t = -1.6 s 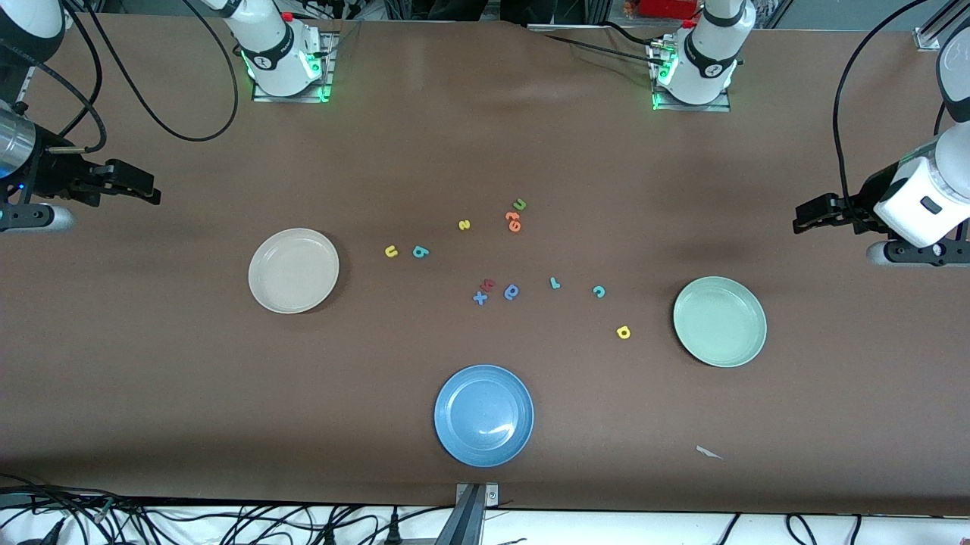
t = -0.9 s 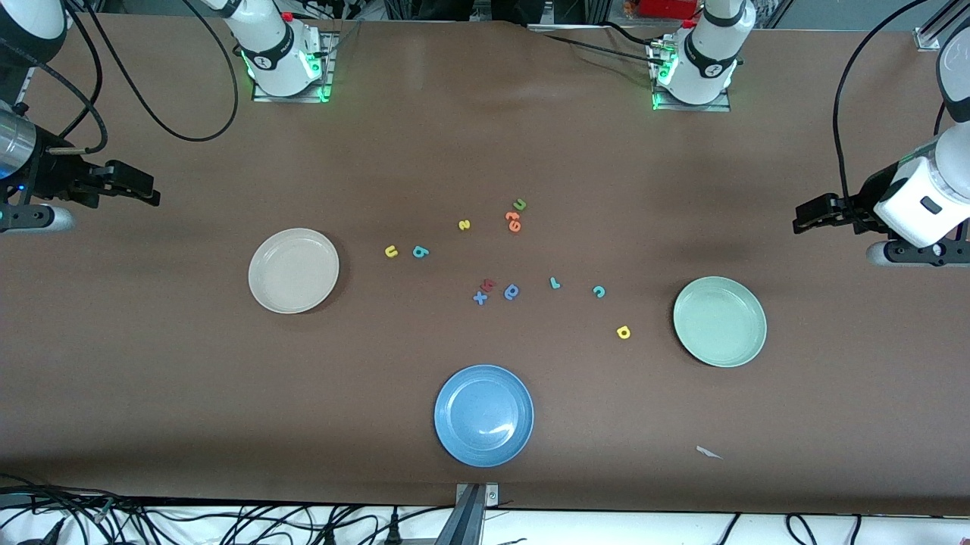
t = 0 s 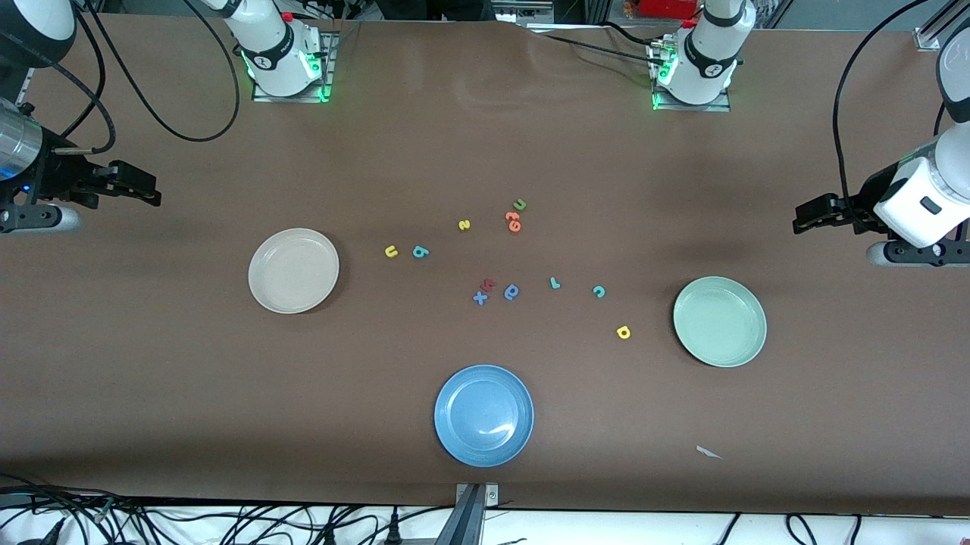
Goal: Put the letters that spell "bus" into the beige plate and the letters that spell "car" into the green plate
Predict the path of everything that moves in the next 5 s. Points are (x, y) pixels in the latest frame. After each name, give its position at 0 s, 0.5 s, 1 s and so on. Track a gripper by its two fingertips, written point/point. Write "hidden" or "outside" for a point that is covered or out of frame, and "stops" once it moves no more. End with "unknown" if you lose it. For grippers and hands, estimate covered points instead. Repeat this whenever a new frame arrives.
robot's left gripper: (796, 228)/(852, 228) (795, 228)/(851, 229) (794, 229)/(849, 230) (794, 229)/(849, 230) (794, 229)/(849, 230) (798, 230)/(854, 230) (798, 230)/(854, 230) (798, 230)/(854, 230) (797, 231)/(853, 231) (778, 236)/(832, 237) (674, 293)/(720, 287)
robot's right gripper: (101, 203)/(157, 201) (100, 204)/(157, 201) (98, 203)/(155, 201) (97, 203)/(154, 201) (97, 205)/(154, 203) (92, 208)/(149, 207) (81, 195)/(139, 195) (83, 195)/(140, 195) (112, 200)/(166, 197) (197, 217)/(251, 215) (212, 235)/(265, 234)

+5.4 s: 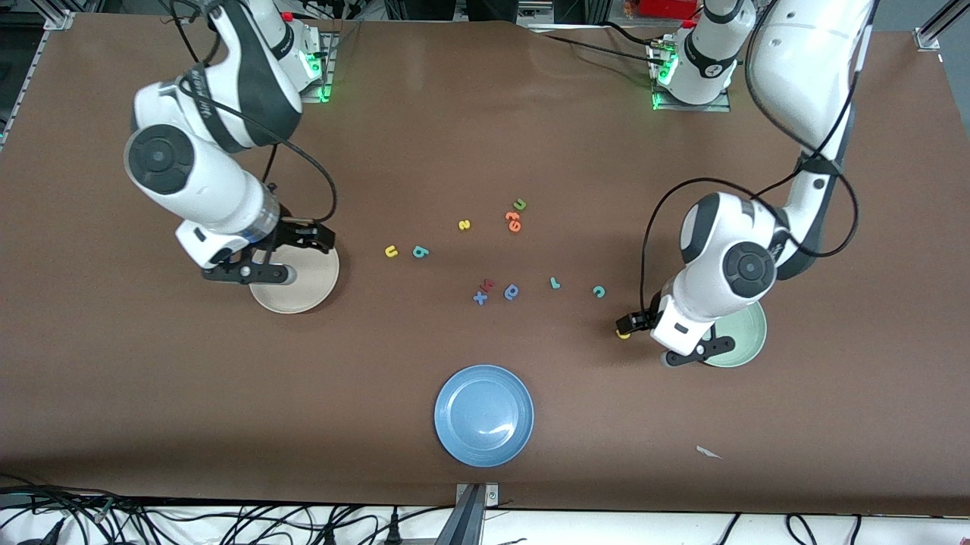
yellow letter a: (623, 332) hidden hidden hidden hidden hidden hidden hidden (720, 335) stops
robot's left gripper: (623, 329)/(664, 319) (610, 341)/(647, 331) (608, 338)/(638, 329) (608, 336)/(630, 328) (614, 335)/(624, 331) (650, 336)/(662, 334) (712, 330)/(725, 333) (666, 326)/(704, 328) (605, 312)/(644, 306) (582, 296)/(620, 291) (587, 290)/(617, 286)
robot's right gripper: (276, 247)/(324, 249) (332, 246)/(375, 251) (361, 246)/(400, 251) (373, 250)/(406, 252) (381, 248)/(408, 249) (384, 249)/(405, 249) (380, 253)/(402, 253) (382, 254)/(400, 254) (384, 254)/(396, 254) (366, 253)/(378, 253) (296, 270)/(310, 268)

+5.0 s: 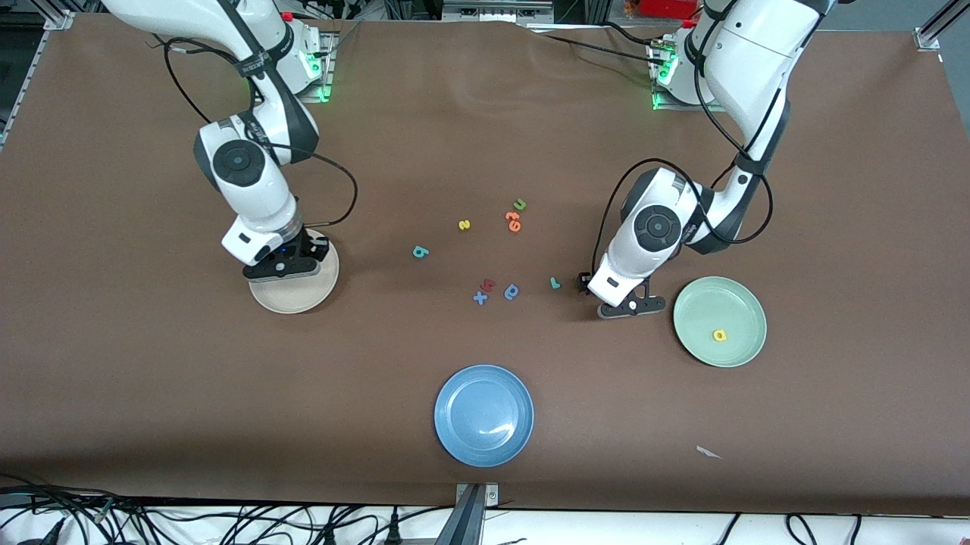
robot's left gripper: (586, 290)/(617, 286) (586, 287)/(610, 284) (587, 287)/(605, 284) (591, 287)/(601, 286) (611, 295)/(621, 294) (690, 311)/(700, 312) (708, 312)/(731, 318) (638, 308)/(679, 309) (564, 295)/(603, 287) (544, 290)/(578, 278) (541, 287)/(567, 277)
robot's right gripper: (299, 269)/(313, 268) (281, 269)/(320, 264) (351, 253)/(389, 253) (396, 240)/(433, 242) (403, 247)/(436, 248) (408, 249)/(436, 251) (413, 251)/(434, 251) (416, 253)/(430, 253) (415, 255)/(429, 255) (391, 259)/(407, 260) (313, 273)/(330, 272)

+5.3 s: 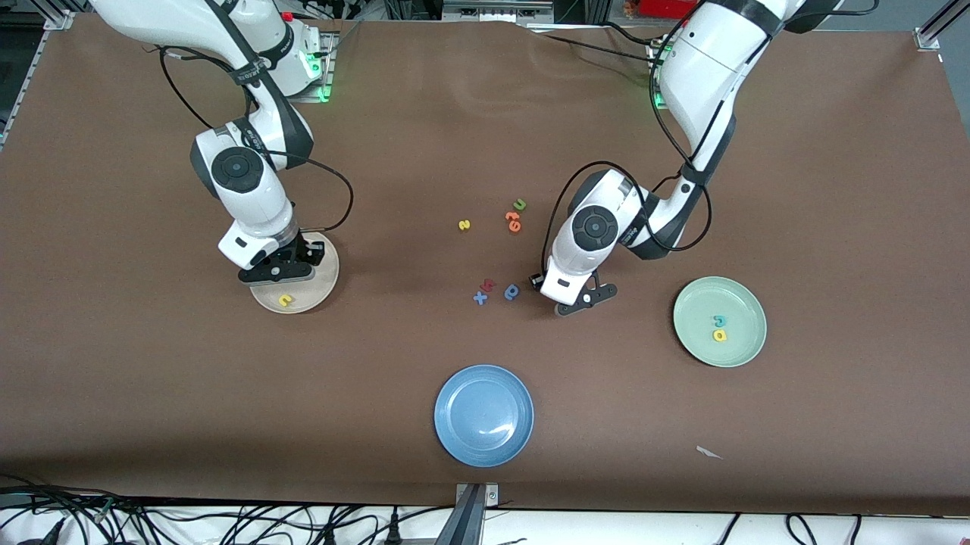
yellow letter s: (464, 224) (464, 224) (464, 224) (464, 224) (464, 224) (464, 224) (464, 224) (464, 224) (431, 243) hidden hidden
robot's left gripper: (542, 286)/(563, 278) (545, 284)/(556, 280) (548, 284)/(554, 282) (569, 297)/(575, 295) (643, 308)/(649, 307) (712, 312)/(720, 313) (701, 317)/(737, 323) (725, 303)/(773, 308) (762, 283)/(814, 288) (787, 270)/(846, 276) (822, 236)/(883, 239)
robot's right gripper: (291, 273)/(308, 272) (287, 267)/(327, 264) (368, 240)/(407, 242) (419, 215)/(456, 219) (438, 215)/(474, 219) (446, 219)/(479, 223) (449, 223)/(477, 227) (461, 226)/(472, 228) (442, 241)/(453, 242) (349, 265)/(361, 265) (292, 259)/(313, 259)

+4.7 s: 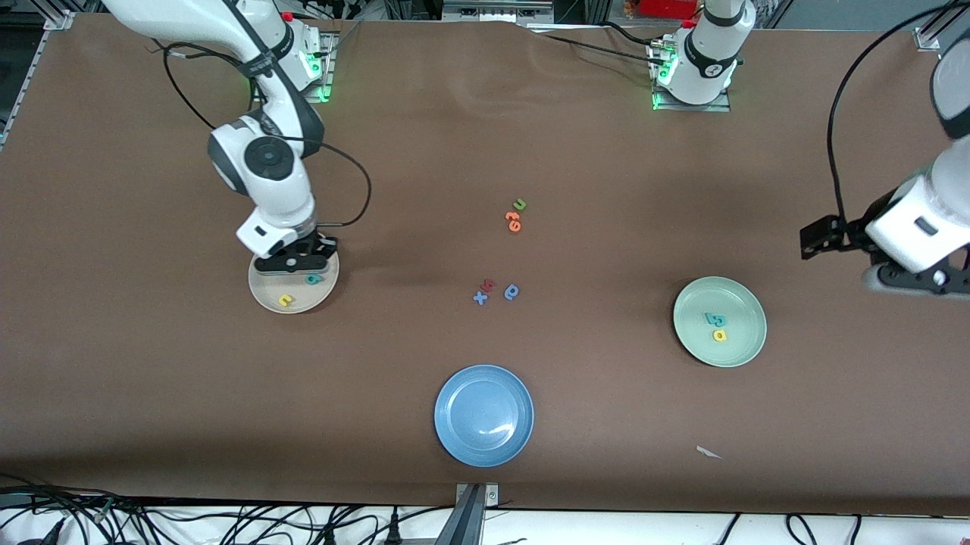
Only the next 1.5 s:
robot's left gripper: (805, 253)/(869, 258) (846, 227)/(905, 230) (833, 221)/(896, 227) (837, 217)/(902, 224)
robot's right gripper: (302, 267)/(314, 266) (290, 256)/(324, 256) (263, 238)/(312, 242) (172, 219)/(227, 218)

